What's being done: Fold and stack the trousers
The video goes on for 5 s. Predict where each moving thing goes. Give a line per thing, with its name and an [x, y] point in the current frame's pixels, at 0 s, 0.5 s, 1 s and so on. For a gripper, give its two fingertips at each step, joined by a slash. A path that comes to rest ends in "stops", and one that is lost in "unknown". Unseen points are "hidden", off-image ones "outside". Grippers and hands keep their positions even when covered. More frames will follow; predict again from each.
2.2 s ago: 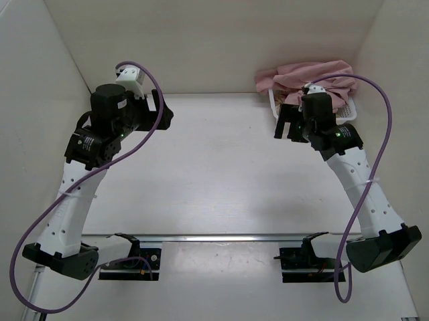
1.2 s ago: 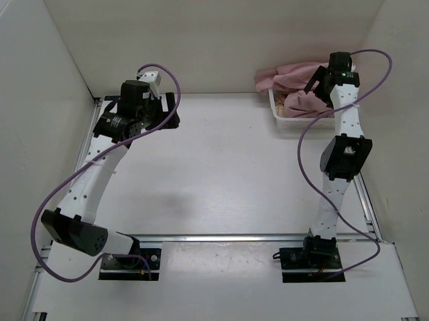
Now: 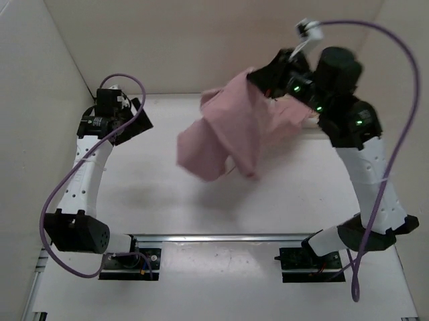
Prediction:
pink trousers: [238, 124] [216, 169] [216, 169] [218, 166] [223, 147] [225, 145] [227, 177] [227, 177] [227, 177] [225, 170] [210, 147]
robot's left gripper: [131, 137]/[151, 126] [122, 151]/[136, 142] [164, 164]/[182, 157] [184, 158]/[184, 158] [170, 106]/[170, 106] [150, 139]/[167, 130] [149, 153]/[155, 149] [136, 198]/[152, 182] [146, 204]/[156, 192] [144, 174]/[144, 174] [133, 111]/[149, 97]
robot's right gripper: [248, 74]/[248, 74] [251, 156]/[251, 156] [196, 240]/[215, 223] [198, 233]/[198, 233] [256, 157]/[256, 157] [304, 151]/[316, 154] [284, 170]/[310, 177] [282, 191]/[303, 204] [291, 195]/[306, 214] [298, 190]/[298, 190] [307, 162]/[307, 162]

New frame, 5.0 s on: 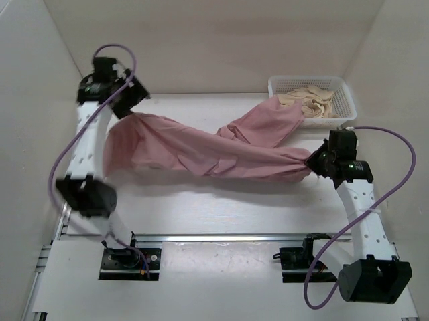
pink trousers: [209, 146] [218, 158] [219, 158] [223, 145] [235, 107] [231, 140] [236, 182] [236, 182] [235, 182] stops
robot's left gripper: [133, 111]/[150, 97] [128, 156]/[137, 150] [131, 195]/[147, 180] [139, 180]/[139, 180] [107, 74]/[107, 74] [114, 160]/[125, 146] [103, 140]/[121, 123] [112, 151]/[131, 137] [113, 152]/[132, 139] [118, 154]/[137, 141] [122, 154]/[141, 141]
robot's right gripper: [307, 162]/[307, 162] [310, 172]/[310, 172] [309, 174]/[309, 174] [308, 175]/[308, 175] [323, 90]/[323, 90] [322, 183]/[330, 193] [301, 135]/[322, 150] [263, 129]/[279, 137] [248, 137]/[248, 137] [215, 170]/[237, 163] [277, 125]/[297, 135]

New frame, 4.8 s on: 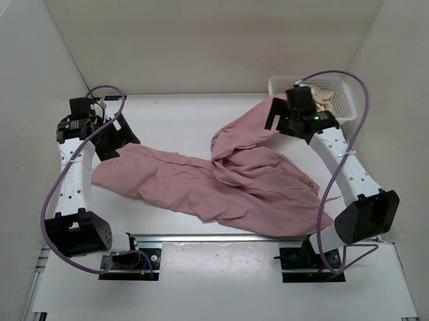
pink trousers: [232, 181] [232, 181] [227, 182] [224, 184] [224, 184] [224, 184] [224, 184] [224, 184] [225, 184] [217, 182] [209, 179]
robot's left gripper: [120, 154]/[139, 141] [122, 155]/[141, 143] [121, 154]/[140, 141] [120, 163]/[139, 150] [139, 166]/[158, 155] [181, 137]/[202, 133] [198, 117]/[219, 113] [213, 129]/[232, 126] [224, 132]/[224, 132] [168, 115]/[168, 115] [174, 119]/[174, 118]
robot's right gripper: [269, 126]/[292, 132] [274, 135]/[283, 141] [244, 93]/[244, 93] [211, 119]/[230, 119] [267, 98]/[272, 99] [283, 162]/[300, 173] [291, 187]/[297, 191] [288, 185]/[299, 193] stops

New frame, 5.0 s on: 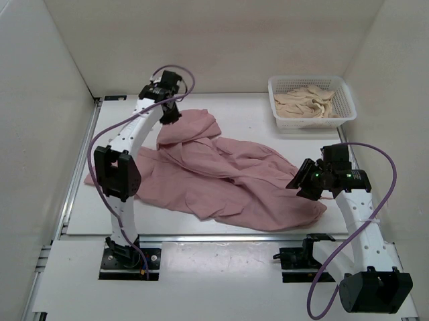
pink trousers: [209, 179] [200, 173] [178, 158] [161, 147] [158, 144] [159, 143] [187, 152] [216, 161] [225, 163] [223, 158] [213, 124]
robot's left gripper: [170, 123]/[171, 122] [193, 126]/[213, 127] [185, 122]/[185, 122] [128, 116]/[144, 104] [140, 146]/[158, 135] [123, 151]/[140, 137] [122, 157]/[139, 142] [124, 191]/[138, 174] [126, 190]/[138, 175] [133, 171]/[133, 171] [100, 84]/[100, 84]
robot's right gripper: [287, 186]/[297, 193] [287, 187]/[297, 193] [287, 188]/[297, 194] [284, 189]/[298, 198] [240, 148]/[258, 156] [230, 133]/[236, 137] [269, 150]/[269, 150] [313, 186]/[313, 186] [310, 183]/[310, 183] [311, 175]/[311, 175] [332, 113]/[332, 113]

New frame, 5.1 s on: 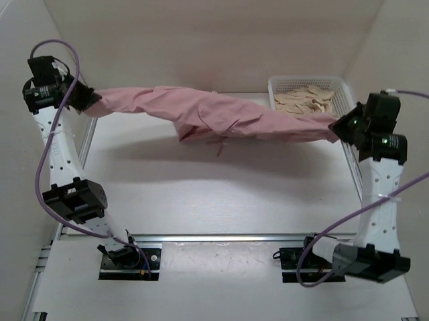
pink trousers: [211, 116] [226, 171] [227, 173] [222, 178] [217, 184] [216, 191] [216, 190] [215, 187] [210, 185] stops
robot's left gripper: [100, 97]/[100, 97] [100, 161]/[114, 143] [161, 108]/[180, 101] [181, 131]/[199, 126] [167, 119]/[186, 114] [192, 122]/[213, 123] [200, 135]/[215, 137] [144, 117]/[151, 115] [122, 138]/[127, 134] [155, 160]/[169, 153] [133, 156]/[145, 147]
robot's right gripper: [332, 126]/[332, 126] [322, 186]/[336, 207] [298, 161]/[299, 161] [246, 140]/[253, 143] [220, 172]/[228, 173] [230, 168]/[252, 170] [269, 159]/[291, 168] [271, 161]/[294, 171] [273, 167]/[296, 176] [279, 158]/[290, 167] [286, 159]/[293, 167]

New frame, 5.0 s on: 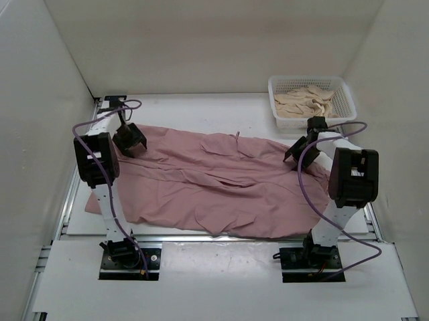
pink trousers: [210, 184] [210, 184] [210, 182] [216, 173] [219, 170] [218, 168] [216, 161] [216, 155] stops
robot's left gripper: [134, 157]/[146, 148] [134, 141]/[147, 134] [144, 161]/[157, 155] [150, 136]/[162, 130] [137, 129]/[138, 128] [141, 195]/[146, 192] [140, 151]/[145, 147] [99, 158]/[113, 143] [106, 179]/[118, 163] [116, 163]/[116, 163] [108, 146]/[108, 146]
robot's right gripper: [285, 160]/[293, 168] [290, 146]/[301, 155] [300, 172]/[304, 176] [299, 156]/[304, 162] [312, 141]/[313, 142] [308, 181]/[309, 182] [303, 183]/[314, 192] [298, 184]/[312, 196] [295, 183]/[311, 196] [286, 188]/[302, 205] [294, 186]/[309, 205]

